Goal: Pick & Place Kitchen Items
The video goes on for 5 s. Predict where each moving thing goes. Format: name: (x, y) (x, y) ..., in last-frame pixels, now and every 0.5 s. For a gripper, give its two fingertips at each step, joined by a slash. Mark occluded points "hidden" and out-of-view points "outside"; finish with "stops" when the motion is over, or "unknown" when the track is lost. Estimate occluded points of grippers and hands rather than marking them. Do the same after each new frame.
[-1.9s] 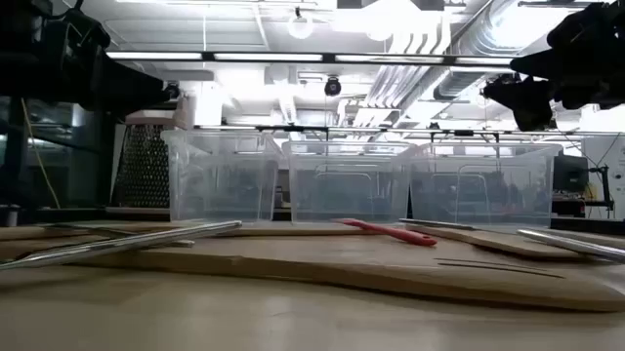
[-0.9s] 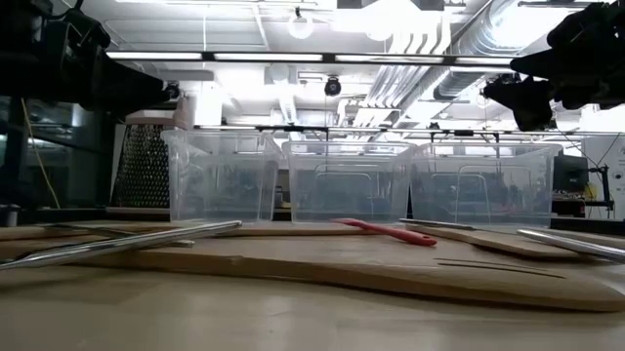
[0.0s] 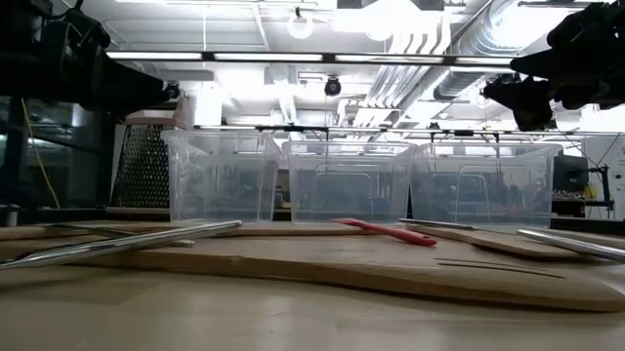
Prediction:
robot's left gripper: (168, 103)/(161, 92) (168, 103)/(161, 92) (168, 103)/(161, 92) (168, 103)/(161, 92) (168, 103)/(161, 92) (168, 102)/(161, 91) (166, 99)/(159, 87) (142, 86)/(135, 61) (102, 73)/(91, 35) (82, 91)/(61, 54) (95, 141)/(98, 125)

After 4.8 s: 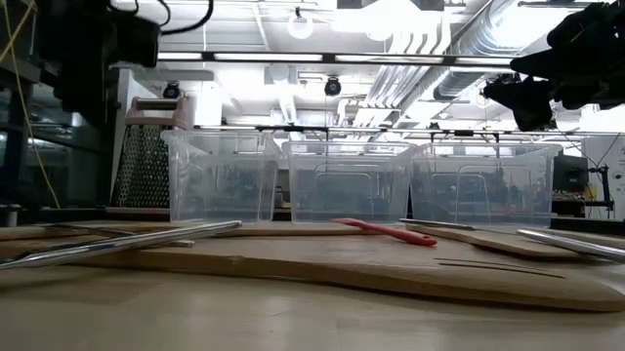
slim metal utensil: (111, 233) (111, 233) (111, 233) (111, 233) (111, 233) (110, 233) (105, 232) (98, 220) (133, 151) (228, 70) (310, 58)
robot's left gripper: (96, 128)/(95, 106) (76, 166)/(45, 151) (126, 191)/(59, 185) (118, 227)/(55, 231) (104, 244)/(33, 256) (76, 250)/(39, 255) (62, 249)/(51, 250) (61, 234)/(52, 234) (109, 153)/(102, 151) (258, 45)/(257, 43) (322, 57)/(323, 56)

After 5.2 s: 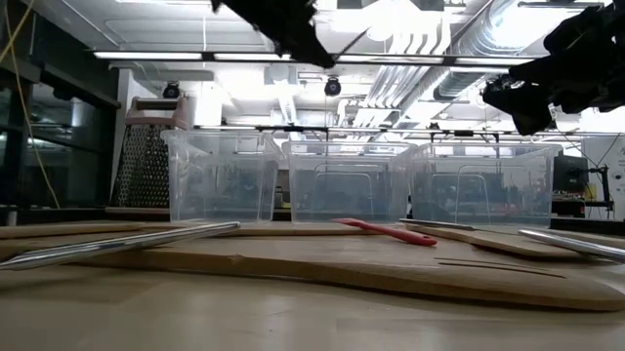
slim metal utensil: (336, 59) (346, 114) (337, 150) (339, 211) (341, 218) stops
robot's left gripper: (334, 69)/(336, 68) (351, 126)/(353, 126) (337, 151)/(339, 151) (335, 158)/(341, 159) (342, 104)/(347, 102) (337, 50)/(341, 45) (290, 51)/(295, 44) (258, 63)/(263, 55) (218, 77)/(222, 66) (186, 115)/(196, 103) (199, 133)/(215, 120)

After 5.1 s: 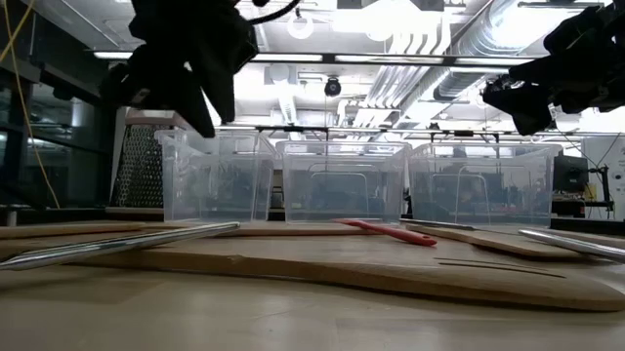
silver table knife: (113, 245) (113, 245) (113, 245) (105, 247) (96, 249) (88, 251) (88, 228) (97, 164) (161, 71) (252, 81) (284, 89)
robot's left gripper: (208, 135)/(226, 120) (185, 199)/(238, 174) (155, 248)/(204, 238) (152, 254)/(198, 248) (143, 255)/(184, 250) (154, 254)/(170, 252) (154, 253)/(163, 252) (184, 173)/(193, 169) (277, 66)/(282, 61) (312, 50)/(315, 46) (333, 51)/(336, 49)

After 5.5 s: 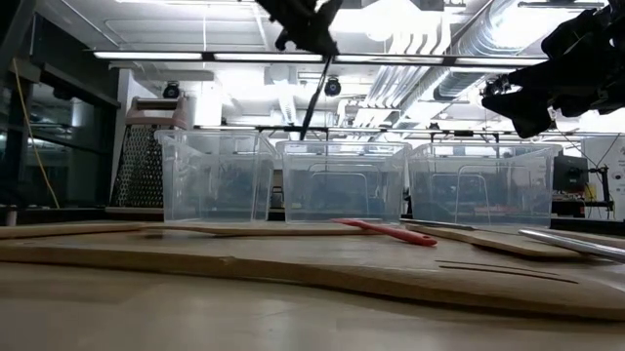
silver table knife: (315, 98) (312, 121) (309, 144) (307, 162) (322, 169) (326, 176) stops
robot's left gripper: (335, 59)/(337, 58) (341, 92)/(343, 92) (337, 114)/(339, 113) (333, 122)/(336, 122) (330, 130)/(335, 129) (326, 104)/(332, 102) (313, 81)/(318, 78) (258, 74)/(262, 70) (231, 90)/(233, 83) (210, 90)/(210, 83) (193, 111)/(194, 105)

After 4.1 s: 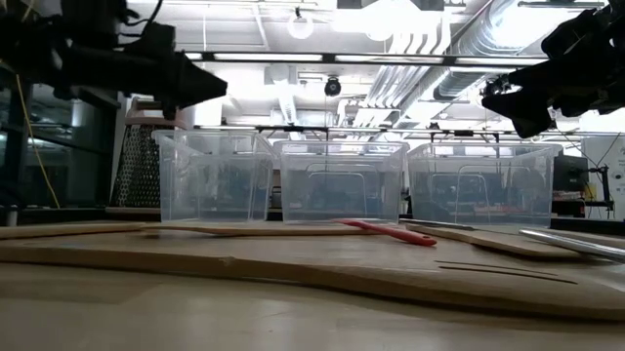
robot's left gripper: (227, 90)/(229, 83) (204, 94)/(205, 87) (192, 113)/(193, 106) (187, 117)/(187, 109) (177, 125)/(177, 119) stops
robot's right gripper: (507, 82)/(483, 104) (507, 82)/(483, 104) (507, 82)/(483, 104) (507, 82)/(483, 104) (507, 82)/(483, 104) (507, 82)/(483, 104) (507, 82)/(483, 104) (507, 82)/(483, 104) (506, 75)/(486, 109) (493, 94)/(493, 128) (483, 140)/(497, 157)

